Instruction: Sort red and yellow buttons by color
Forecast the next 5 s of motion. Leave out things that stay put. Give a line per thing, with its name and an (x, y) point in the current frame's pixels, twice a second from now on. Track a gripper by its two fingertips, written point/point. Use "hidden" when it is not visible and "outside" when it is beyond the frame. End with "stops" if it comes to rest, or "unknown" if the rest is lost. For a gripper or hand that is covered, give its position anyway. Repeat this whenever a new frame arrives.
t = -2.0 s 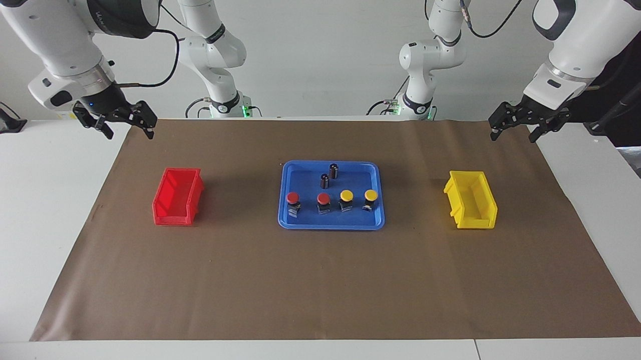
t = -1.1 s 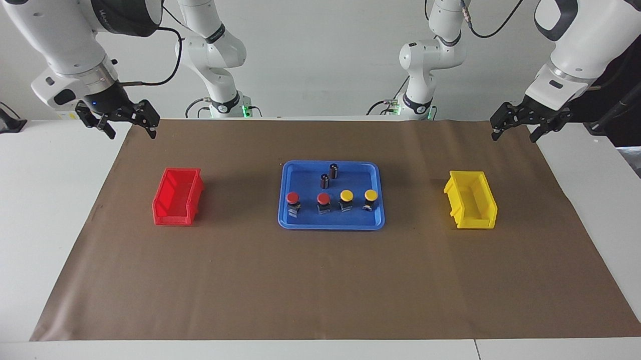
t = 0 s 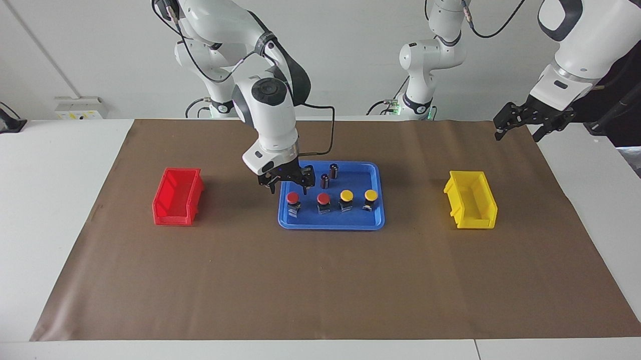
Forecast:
red push button: (293, 203) (293, 203) (293, 203) (293, 204) (277, 201) (218, 182) (164, 172) (171, 179) (178, 182) stops
yellow push button: (370, 200) (370, 200) (370, 200) (370, 200) (370, 200) (370, 200) (370, 200) (370, 200) (370, 200) (371, 199) (411, 191)
robot's left gripper: (500, 138)/(536, 139) (499, 138)/(534, 139) (496, 139)/(531, 139) (493, 138)/(528, 138) (473, 153)/(505, 152) (381, 186)/(405, 183) (370, 200)/(390, 196) (364, 197)/(383, 194) (364, 198)/(383, 195) (365, 198)/(376, 196) (411, 188)/(423, 186)
robot's right gripper: (274, 192)/(303, 193) (277, 194)/(300, 195) (281, 196)/(302, 196) (283, 200)/(302, 200) (280, 200)/(293, 200) (201, 178)/(216, 177) (156, 171)/(170, 169) (164, 178)/(177, 176) (171, 180)/(184, 179) (173, 185)/(186, 184) (160, 181)/(187, 176)

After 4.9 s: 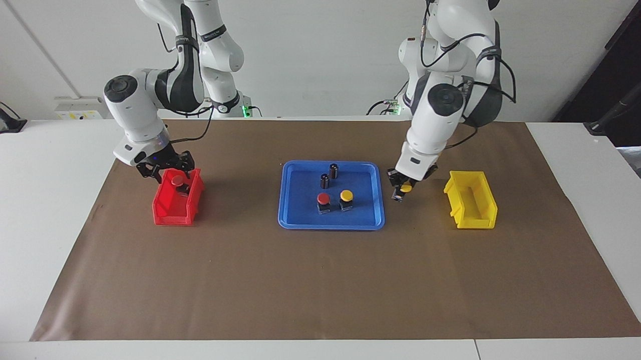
red push button: (324, 203) (324, 203) (324, 203) (324, 203) (324, 203) (311, 201) (242, 192) (180, 191) (171, 194) (173, 197) (174, 201)
yellow push button: (403, 191) (478, 189) (476, 187) (471, 188) stops
robot's left gripper: (400, 189)/(411, 186) (481, 185)/(494, 185) (476, 183)/(488, 184) (467, 184)/(479, 185) (464, 185)/(484, 185) (480, 163)/(510, 164) (485, 155)/(518, 157) (377, 190)/(405, 187) (341, 196)/(368, 192) (337, 198)/(361, 193) (339, 200)/(349, 197)
robot's right gripper: (161, 181)/(187, 177) (229, 180)/(262, 178) (307, 197)/(337, 199) (310, 204)/(336, 205) (311, 204)/(334, 204) (315, 204)/(326, 204) (231, 189)/(245, 189) (160, 189)/(174, 187) (163, 196)/(176, 194) (168, 201)/(180, 199) (169, 206)/(181, 205)

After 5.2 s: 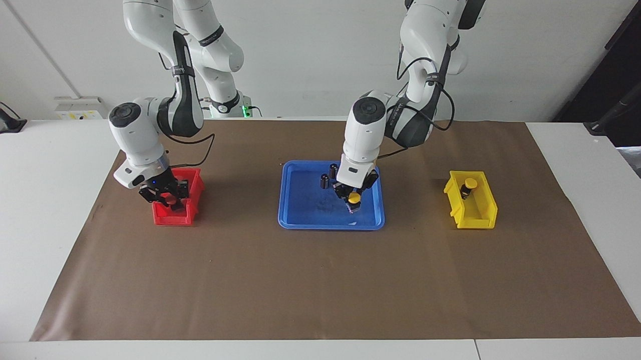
yellow push button: (354, 202) (427, 204) (479, 205) (483, 204) (479, 207) (476, 210) stops
robot's left gripper: (346, 201)/(357, 197) (437, 202)/(450, 200) (476, 201)/(489, 201) (476, 199)/(489, 200) (474, 204)/(486, 204) (471, 207)/(483, 207) (469, 207)/(488, 206) (477, 191)/(506, 191) (498, 148)/(532, 150) (501, 131)/(537, 136) (489, 131)/(525, 135)
robot's right gripper: (168, 207)/(179, 205) (162, 205)/(184, 202) (144, 185)/(171, 181) (107, 134)/(147, 131) (99, 132)/(138, 131) (100, 128)/(139, 128) (103, 128)/(142, 127) (104, 130)/(142, 129) stops

